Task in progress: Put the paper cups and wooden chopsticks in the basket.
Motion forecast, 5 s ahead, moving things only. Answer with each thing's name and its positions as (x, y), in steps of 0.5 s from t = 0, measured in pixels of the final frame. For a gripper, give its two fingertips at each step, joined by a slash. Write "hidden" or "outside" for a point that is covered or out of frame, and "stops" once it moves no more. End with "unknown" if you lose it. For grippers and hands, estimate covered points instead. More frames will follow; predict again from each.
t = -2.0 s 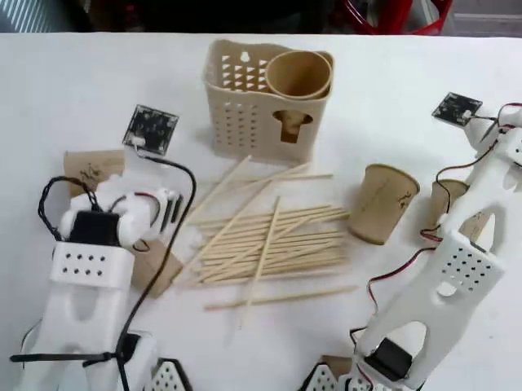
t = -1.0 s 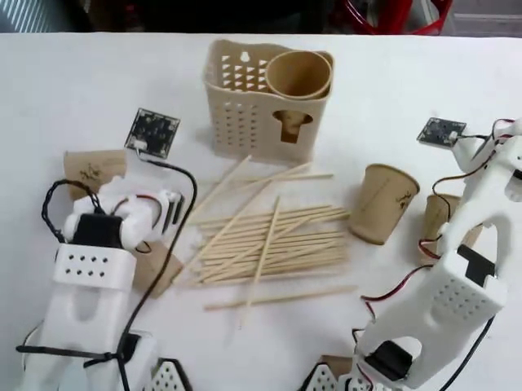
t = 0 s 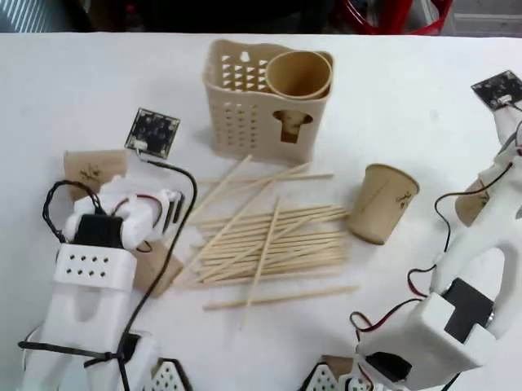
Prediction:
brown paper cup: (489, 204) (462, 223) hidden (420, 57) (396, 55) (356, 52) (325, 49) hidden hidden (299, 69) (299, 69)
left gripper: (153, 206)/(132, 202) (153, 206)/(132, 202) (153, 206)/(132, 202) (155, 207)/(133, 202) (158, 209)/(137, 202) (163, 210)/(142, 203) (166, 212)/(147, 204) stops
right gripper: (481, 189)/(504, 212) (451, 209)/(478, 226) (458, 209)/(484, 226) (414, 111)/(448, 105) (372, 70)/(409, 56) (332, 67)/(368, 55) (298, 64)/(334, 54) (286, 60)/(331, 53) (333, 86)/(376, 82) (419, 130)/(454, 130) (401, 164)/(431, 171)

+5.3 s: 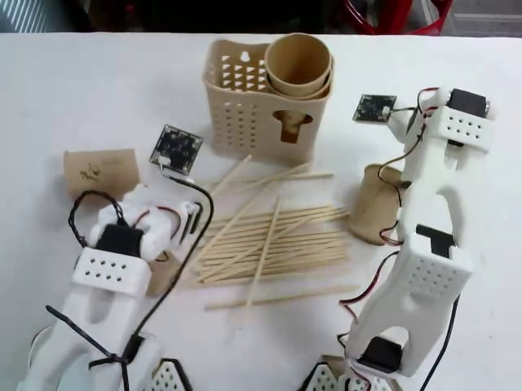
brown paper cup: (299, 69) (299, 69) (299, 69) (299, 69) (299, 69) (299, 69) (299, 69) hidden (298, 73) (296, 79) (295, 84)
brown paper cup: (382, 204) (404, 183) (426, 162) (449, 140) (402, 100) (356, 60) (327, 36) (310, 48) (299, 62) (296, 73) (295, 78)
left gripper: (166, 212)/(147, 204) (166, 212)/(147, 204) (166, 212)/(147, 204) (166, 212)/(147, 204) (166, 212)/(147, 204) (166, 212)/(147, 204) (166, 212)/(147, 204) (166, 212)/(147, 204) (167, 213)/(147, 205) (167, 213)/(148, 205) (150, 207)/(131, 199)
right gripper: (390, 184)/(418, 195) (406, 172)/(433, 182) (422, 159)/(449, 169) (439, 147)/(465, 156) (389, 112)/(418, 113) (338, 76)/(371, 70) (307, 55)/(341, 44) (293, 61)/(330, 50) (292, 76)/(325, 66) (306, 86)/(329, 79) (322, 111)/(339, 106)

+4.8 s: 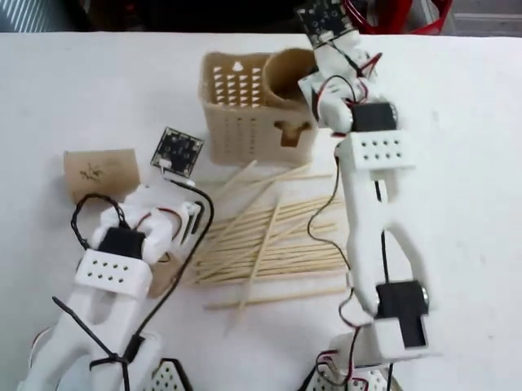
brown paper cup: (100, 175) (100, 175) (100, 175) (100, 175) (100, 176) (104, 171) (109, 152) (94, 94) (147, 13) (273, 30) (280, 36)
left gripper: (167, 213)/(148, 205) (125, 197)/(106, 190) (84, 182)/(64, 175) (83, 173)/(56, 161) (80, 184)/(58, 153) (88, 190)/(75, 149) (100, 174)/(88, 134) (92, 120)/(74, 84) (148, 47)/(121, 18) (260, 60)/(239, 26) (266, 65)/(246, 31)
right gripper: (315, 88)/(333, 83) (332, 145)/(349, 140) (350, 201)/(365, 197) (354, 232)/(369, 228) (343, 254)/(356, 250) (333, 269)/(346, 265) (330, 274)/(343, 269) (335, 274)/(348, 269) (347, 271)/(360, 267) stops

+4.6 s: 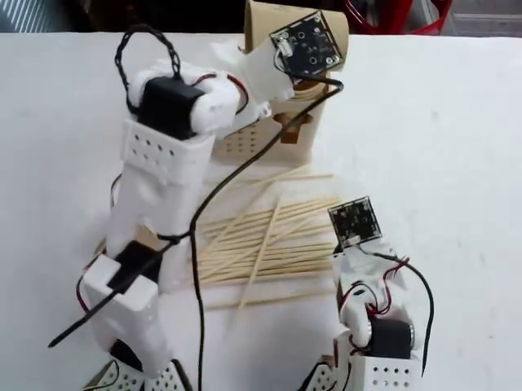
brown paper cup: (295, 37) (276, 35) (261, 36) (260, 45) (263, 47) (279, 59) (294, 70) (299, 73) (297, 68) stops
left gripper: (279, 65)/(259, 29) (263, 65)/(242, 31) (249, 66)/(229, 34) (248, 70)/(230, 36) (252, 67)/(235, 35) (271, 73)/(252, 45) (291, 80)/(269, 55) (274, 65)/(247, 41) (133, 69)/(104, 51) (124, 190)/(110, 155) (119, 261)/(117, 216)

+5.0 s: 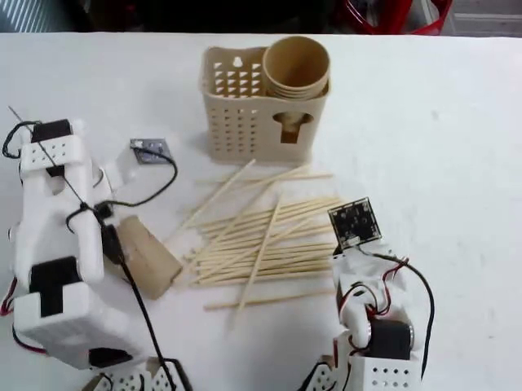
brown paper cup: (140, 257) (139, 208) (137, 159) (154, 103) (238, 31) (270, 36) (255, 45) (254, 45) (264, 46) (275, 48) (288, 50)
left gripper: (119, 261)/(117, 216) (121, 221)/(115, 178) (123, 180)/(113, 140) (144, 133)/(128, 95) (230, 71)/(204, 39) (261, 67)/(238, 38) (247, 75)/(224, 43) (245, 75)/(222, 42) (251, 73)/(230, 41) (258, 72)/(238, 39) (260, 63)/(234, 32)

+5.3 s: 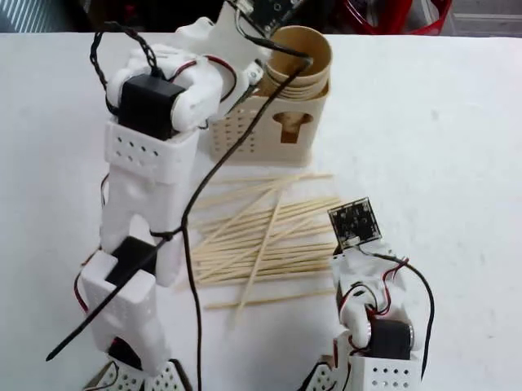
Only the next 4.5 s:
left gripper: (259, 59)/(228, 29) (281, 73)/(256, 55) (268, 63)/(245, 47) (175, 76)/(152, 66) (151, 110)/(128, 103) (149, 147)/(127, 141) (149, 170)/(127, 165) stops
right gripper: (346, 273)/(359, 270) (346, 273)/(359, 270) (346, 273)/(359, 270) (338, 277)/(350, 271) (310, 283)/(318, 267) (277, 288)/(280, 262) (261, 288)/(260, 256) (268, 279)/(265, 248) (275, 271)/(271, 241) (279, 266)/(274, 236)

